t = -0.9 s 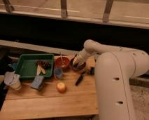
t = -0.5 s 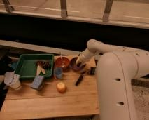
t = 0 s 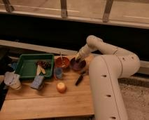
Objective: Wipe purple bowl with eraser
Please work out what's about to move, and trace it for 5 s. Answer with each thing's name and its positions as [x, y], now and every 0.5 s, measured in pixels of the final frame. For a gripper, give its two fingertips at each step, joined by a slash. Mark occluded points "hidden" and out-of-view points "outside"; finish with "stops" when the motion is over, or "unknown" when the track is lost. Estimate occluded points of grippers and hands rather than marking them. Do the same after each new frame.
black eraser: [78, 60] [72, 64] [74, 63] [76, 62] [74, 63] [76, 64] [77, 61] [76, 63] [79, 62] [76, 61] [74, 64]
robot's right gripper: [79, 60]/[79, 60] [73, 62]/[73, 63] [77, 64]/[78, 64] [79, 62]/[80, 62] [73, 63]/[74, 64] [78, 64]/[78, 64] [77, 60]/[78, 61] [75, 63]/[76, 63] [79, 62]/[80, 62] [77, 60]/[78, 60] [75, 63]/[75, 64]

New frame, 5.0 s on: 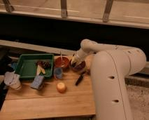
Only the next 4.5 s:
black eraser: [74, 64] [80, 64] [76, 63] [74, 63] [77, 64] [74, 64] [75, 63] [76, 62] [73, 63] [73, 64]
robot's right gripper: [75, 63]/[75, 64] [81, 63]/[82, 64] [78, 61]/[79, 61] [74, 63]/[74, 63] [77, 64]/[78, 64] [74, 60]/[75, 60] [75, 64]/[76, 64] [78, 61]/[79, 61] [74, 62]/[74, 62] [76, 64]/[76, 64]

